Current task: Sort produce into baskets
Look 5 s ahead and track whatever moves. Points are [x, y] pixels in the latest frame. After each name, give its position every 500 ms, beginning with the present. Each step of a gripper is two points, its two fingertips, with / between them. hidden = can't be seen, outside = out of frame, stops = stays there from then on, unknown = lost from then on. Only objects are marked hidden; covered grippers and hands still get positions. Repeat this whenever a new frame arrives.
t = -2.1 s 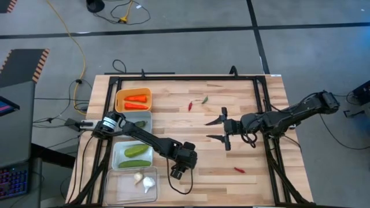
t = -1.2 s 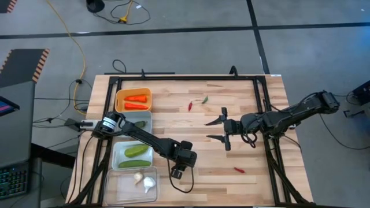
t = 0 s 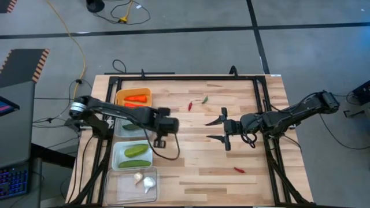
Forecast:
red chili pepper: hidden hidden [230, 125] [230, 125] [230, 125] [230, 125] hidden [213, 124] [202, 120] [198, 118] [197, 117]
robot's left gripper: [168, 130]/[168, 130] [148, 120]/[148, 120] [141, 121]/[142, 123] [142, 120]/[144, 126] [143, 120]/[145, 126] [143, 120]/[145, 126] [145, 120]/[147, 126] [153, 119]/[155, 125] [172, 111]/[173, 118] [189, 113]/[190, 120] [196, 113]/[198, 120]
robot's right gripper: [207, 136]/[206, 125] [206, 131]/[206, 120] [205, 113]/[208, 104] [220, 122]/[222, 114] [230, 125]/[233, 118] [232, 129]/[234, 122] [231, 128]/[232, 125] [224, 127]/[225, 126] [202, 121]/[203, 120] [198, 118]/[199, 117] [198, 118]/[198, 116]

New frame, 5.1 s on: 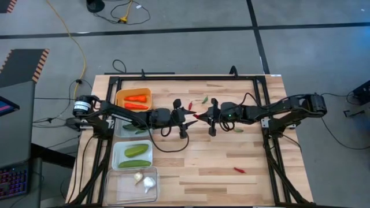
red chili pepper: [197, 117] [197, 116] [197, 116] [196, 116] [193, 116] [172, 120] [154, 125] [146, 128] stops
robot's left gripper: [196, 113]/[198, 120] [196, 113]/[196, 116] [196, 115]/[196, 116] [196, 114]/[196, 115] [195, 115]/[195, 116] [178, 117]/[178, 118] [143, 123]/[143, 124] [139, 120]/[141, 124] stops
robot's right gripper: [197, 118]/[198, 116] [197, 117]/[197, 116] [197, 118]/[197, 115] [198, 121]/[199, 114] [204, 125]/[205, 118] [206, 126]/[207, 119] [206, 126]/[207, 119] [215, 127]/[216, 120] [233, 130]/[236, 123] [238, 132]/[241, 125] [239, 132]/[240, 129]

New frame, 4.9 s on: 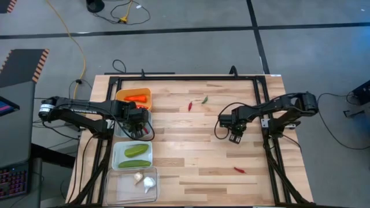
light green chili pepper: hidden hidden hidden [189, 116] [188, 116] [188, 116] [188, 116] [182, 116] [175, 117] hidden hidden
robot's left gripper: [140, 120]/[142, 126] [148, 119]/[149, 125] [168, 113]/[169, 119] [183, 113]/[183, 120] [189, 113]/[189, 120] [189, 114]/[189, 118] [189, 114]/[189, 116] [188, 114]/[188, 116] [163, 117]/[163, 119] [141, 121]/[142, 122] [142, 120]/[143, 126]
robot's right gripper: [239, 132]/[241, 128] [232, 130]/[233, 129] [205, 127]/[206, 125] [188, 116]/[188, 114] [188, 116]/[188, 114] [187, 116]/[187, 114] [187, 116]/[187, 113] [188, 119]/[189, 111] [201, 126]/[203, 119] [209, 148]/[209, 141] [217, 162]/[217, 155]

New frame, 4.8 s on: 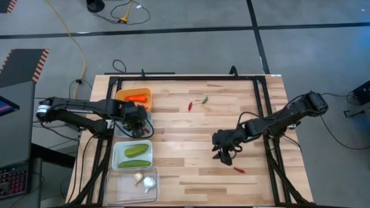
slender red chili pepper: [239, 170] [239, 170] hidden hidden hidden hidden [188, 135] [187, 127] [185, 119] stops
robot's left gripper: [141, 120]/[143, 125] [143, 120]/[144, 126] [144, 120]/[146, 126] [144, 120]/[146, 125] [148, 120]/[150, 125] [161, 116]/[162, 122] [172, 116]/[172, 122] [183, 119]/[182, 125] [184, 117]/[184, 123] [185, 116]/[185, 122] [185, 118]/[185, 119]
robot's right gripper: [213, 158]/[213, 151] [227, 167]/[229, 161] [236, 173]/[237, 166] [239, 175]/[240, 167] [239, 170]/[239, 168] [225, 167]/[226, 165] [192, 143]/[192, 142] [185, 123]/[185, 121] [184, 120]/[184, 119] stops

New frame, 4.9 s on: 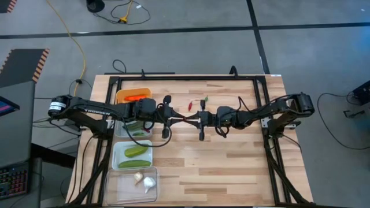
slender red chili pepper: [184, 119] [177, 116] [170, 114] hidden hidden [142, 129] stops
robot's left gripper: [185, 118]/[185, 119] [185, 119]/[185, 119] [172, 113]/[172, 113] [141, 121]/[141, 121] [141, 118]/[142, 122] [175, 108]/[176, 113] [189, 104]/[191, 109] [192, 102]/[195, 106] [189, 101]/[191, 105] [188, 102]/[190, 106] [187, 101]/[187, 106]
robot's right gripper: [184, 120]/[184, 118] [184, 121]/[184, 116] [187, 125]/[188, 117] [190, 121]/[191, 113] [190, 119]/[192, 112] [187, 117]/[189, 109] [202, 105]/[205, 98] [206, 103]/[209, 95] [208, 106]/[210, 99] stops

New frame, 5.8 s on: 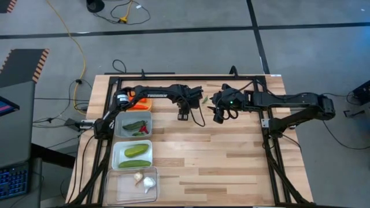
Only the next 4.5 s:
robot's left gripper: [187, 106]/[186, 110] [186, 107]/[185, 111] [184, 109]/[184, 109] [168, 111]/[168, 111] [149, 118]/[149, 118] [137, 124]/[138, 127] [140, 122]/[142, 127] [141, 121]/[143, 125] [145, 119]/[147, 124] [153, 114]/[154, 119]
robot's right gripper: [208, 107]/[210, 99] [208, 107]/[210, 99] [208, 107]/[210, 99] [208, 104]/[211, 97] [209, 100]/[212, 93] [204, 95]/[207, 88] [202, 98]/[203, 91] [205, 104]/[205, 98] [207, 103]/[207, 100] [201, 102]/[201, 101]

